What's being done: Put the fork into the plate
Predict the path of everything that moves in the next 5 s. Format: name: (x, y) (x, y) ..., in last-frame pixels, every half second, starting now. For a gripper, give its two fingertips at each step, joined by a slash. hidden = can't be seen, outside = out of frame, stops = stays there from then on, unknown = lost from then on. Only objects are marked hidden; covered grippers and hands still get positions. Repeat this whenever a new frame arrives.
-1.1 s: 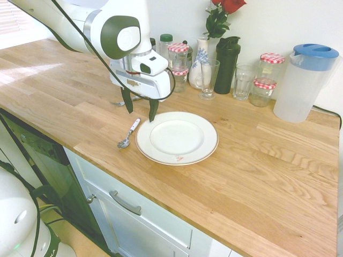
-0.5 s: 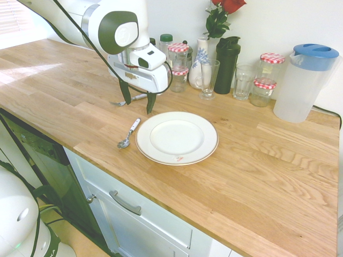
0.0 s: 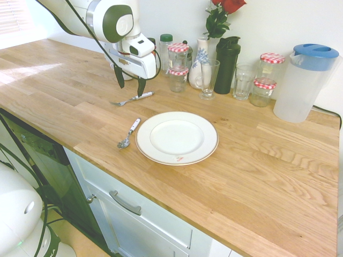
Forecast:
fork with white handle: (133, 99) (133, 99) (133, 99) (133, 99) (133, 99) (133, 99) (133, 98) (135, 98) (140, 107) (148, 129) (153, 137)
gripper: (140, 95)/(124, 87) (143, 93)/(131, 86) (147, 98)/(136, 90) (147, 99)/(136, 91) (146, 98)/(138, 92) (145, 96)/(142, 93) (144, 94)/(143, 93) (145, 87)/(144, 87) (156, 100)/(156, 100) (167, 125)/(167, 125) (172, 132)/(171, 132)

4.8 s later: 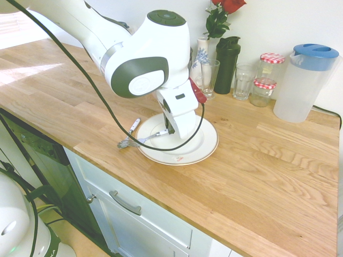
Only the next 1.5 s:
fork with white handle: (152, 137) (155, 138) (158, 137) (162, 137)
gripper: (171, 131)/(171, 131) (172, 133)/(172, 133) (176, 134)/(176, 133) (178, 135)/(176, 132)

